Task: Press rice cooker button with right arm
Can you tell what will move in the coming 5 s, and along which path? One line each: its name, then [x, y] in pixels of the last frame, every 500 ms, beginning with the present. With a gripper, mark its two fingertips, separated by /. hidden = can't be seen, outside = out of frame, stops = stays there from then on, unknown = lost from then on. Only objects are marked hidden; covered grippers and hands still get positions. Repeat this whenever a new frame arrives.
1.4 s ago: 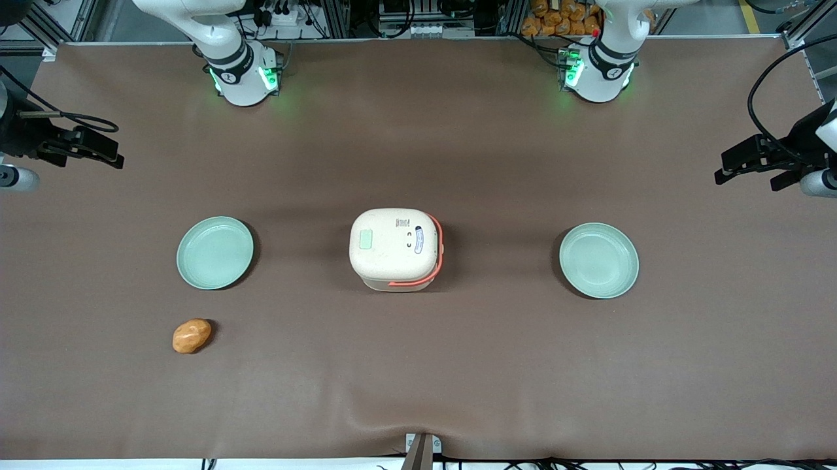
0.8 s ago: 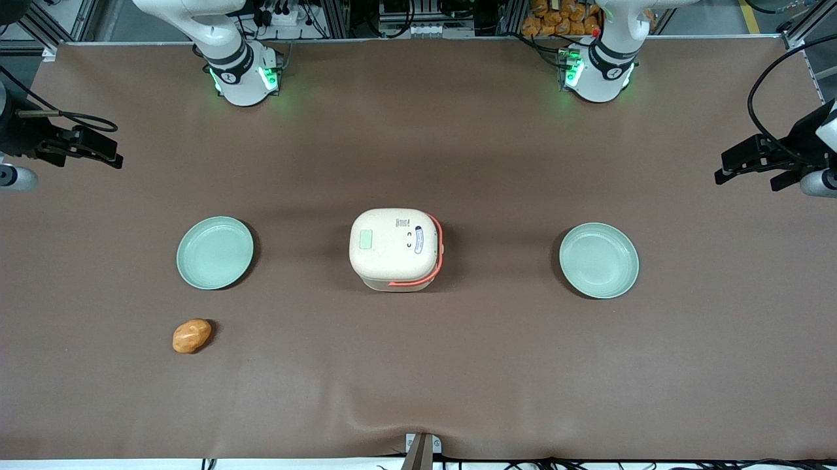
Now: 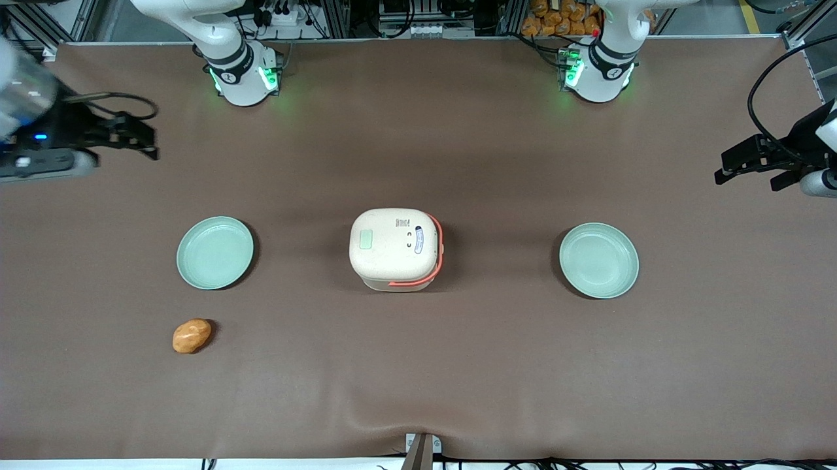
gripper: [101, 162]/[156, 156] [201, 182]/[244, 169] [293, 207]/[297, 206] [332, 234]/[332, 234] [352, 242]/[352, 241] [361, 244]/[361, 244] [363, 243]/[363, 243] [363, 244]/[363, 244] [343, 250]/[362, 243] [286, 231]/[331, 215] [177, 203]/[228, 193]

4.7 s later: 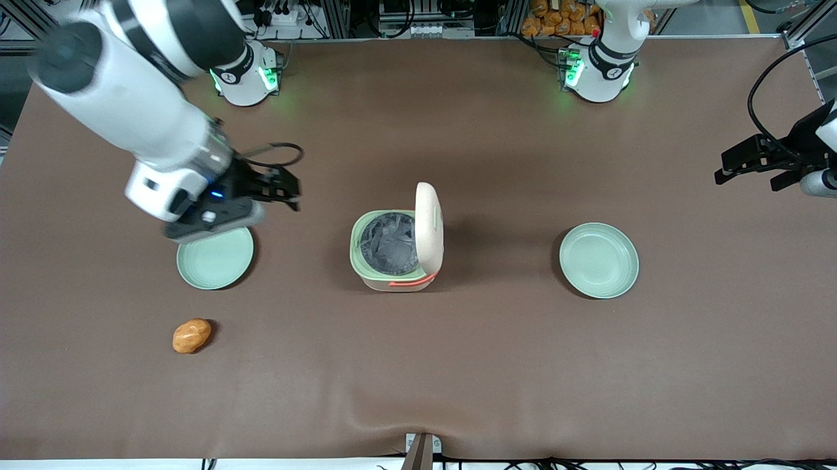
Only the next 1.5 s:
gripper: [248, 222]/[296, 208] [128, 183]/[180, 177] [69, 166]/[122, 168] [62, 168]/[114, 170]

